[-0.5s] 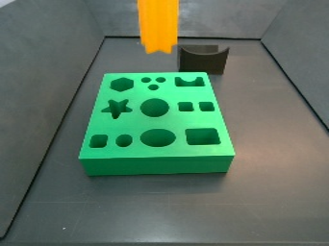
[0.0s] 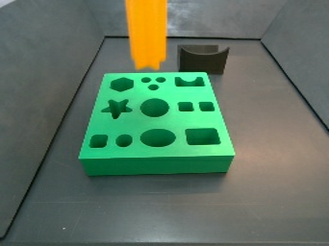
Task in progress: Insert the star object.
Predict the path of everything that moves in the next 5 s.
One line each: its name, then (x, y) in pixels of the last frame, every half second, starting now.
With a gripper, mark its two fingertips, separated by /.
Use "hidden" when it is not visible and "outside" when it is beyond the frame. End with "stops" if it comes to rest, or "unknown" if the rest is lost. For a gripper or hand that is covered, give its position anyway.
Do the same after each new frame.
orange star peg: (147, 22) (135, 32) (124, 43) (115, 56) (108, 66) (107, 69) (108, 69) (108, 70) (111, 68) (107, 69) (107, 78)
gripper: outside (134, 11)/(106, 12) (131, 24)/(103, 24) (121, 40)/(94, 40) (113, 52)/(87, 51) (105, 56)/(80, 54) (105, 57)/(83, 52) (110, 54)/(91, 49) (111, 52)/(93, 46) (108, 53)/(90, 47) (105, 59)/(87, 53)

